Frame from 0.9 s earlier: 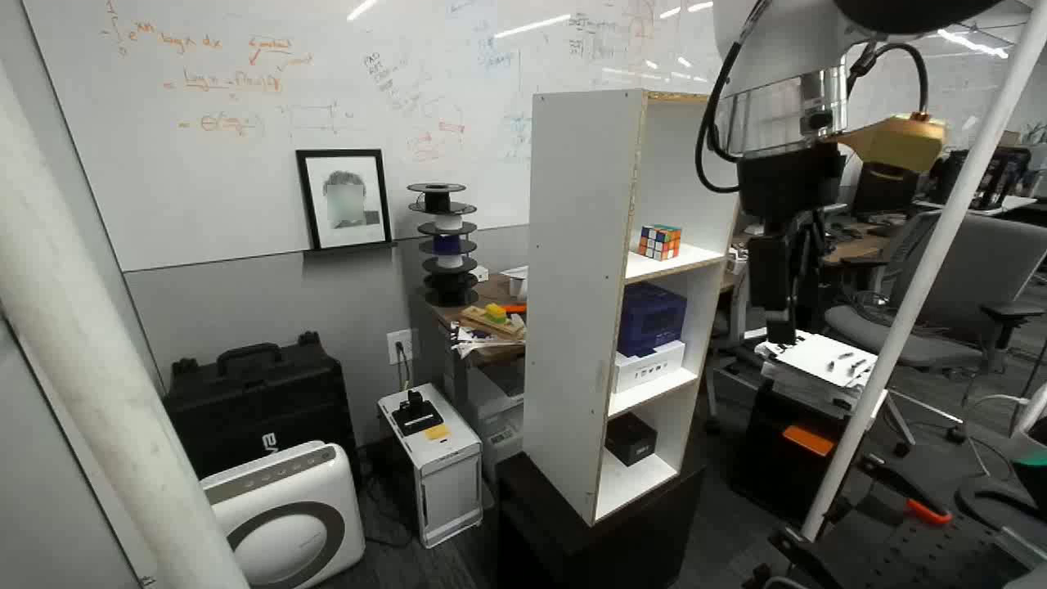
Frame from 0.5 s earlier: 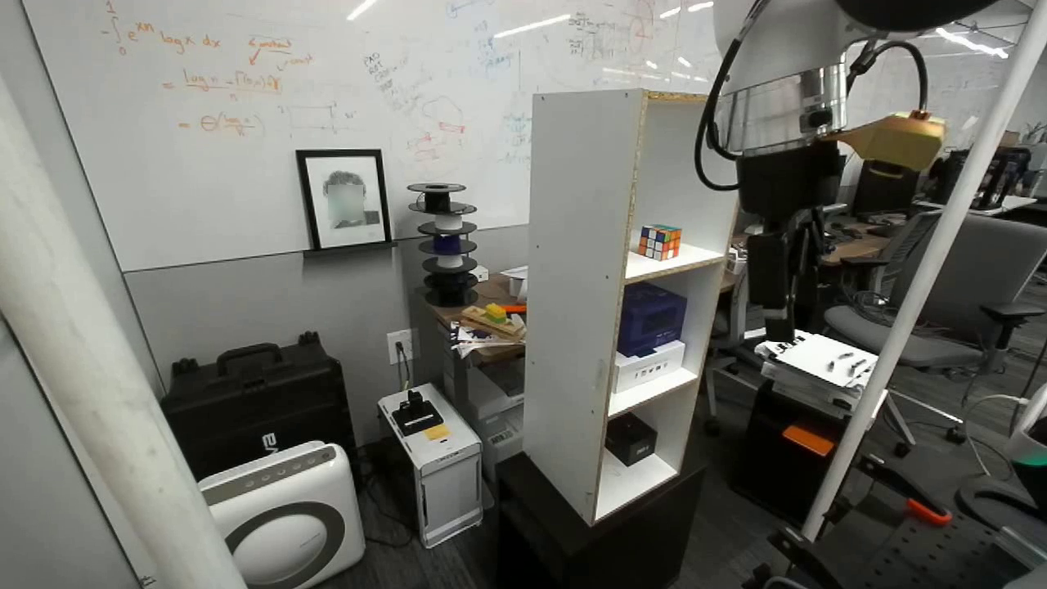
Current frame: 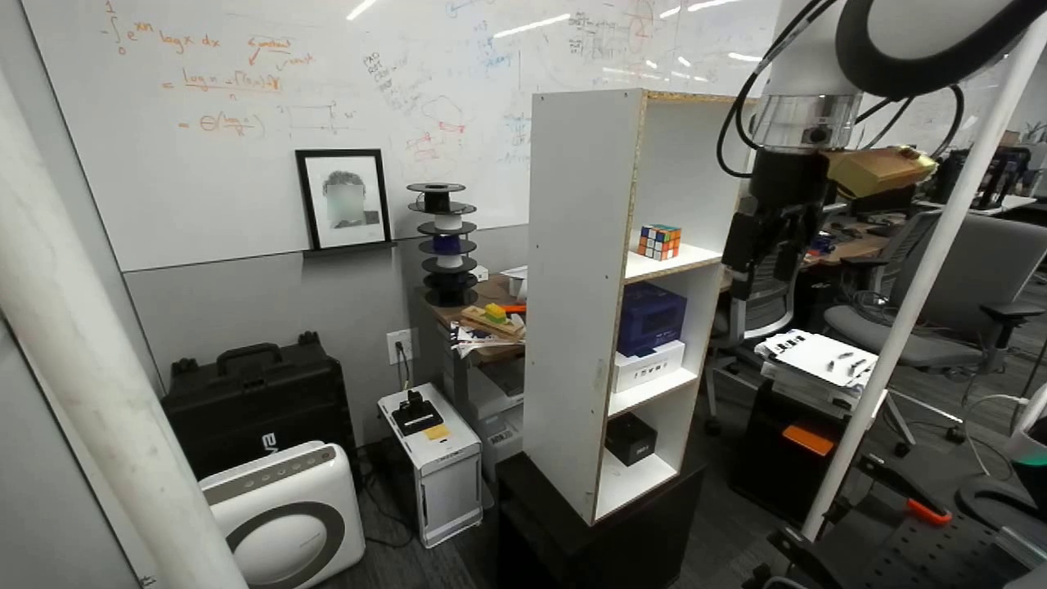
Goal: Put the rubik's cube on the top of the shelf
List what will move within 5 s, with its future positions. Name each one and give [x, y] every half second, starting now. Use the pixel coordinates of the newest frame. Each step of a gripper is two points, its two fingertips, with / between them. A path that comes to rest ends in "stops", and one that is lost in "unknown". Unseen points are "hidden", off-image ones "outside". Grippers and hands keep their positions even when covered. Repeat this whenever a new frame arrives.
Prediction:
rubik's cube: [659, 242] [659, 242] [659, 242] [657, 242] [651, 242] [646, 242] [653, 243] [691, 222] [726, 157] [736, 62] [718, 33]
robot gripper: [738, 299]/[782, 288] [727, 249]/[772, 250] [688, 233]/[733, 235] [659, 230]/[701, 235] [643, 232]/[681, 237] [633, 236]/[666, 240] [636, 244]/[673, 242] [666, 230]/[713, 222] [697, 164]/[749, 156] [707, 67]/[760, 64] [687, 32]/[741, 37]

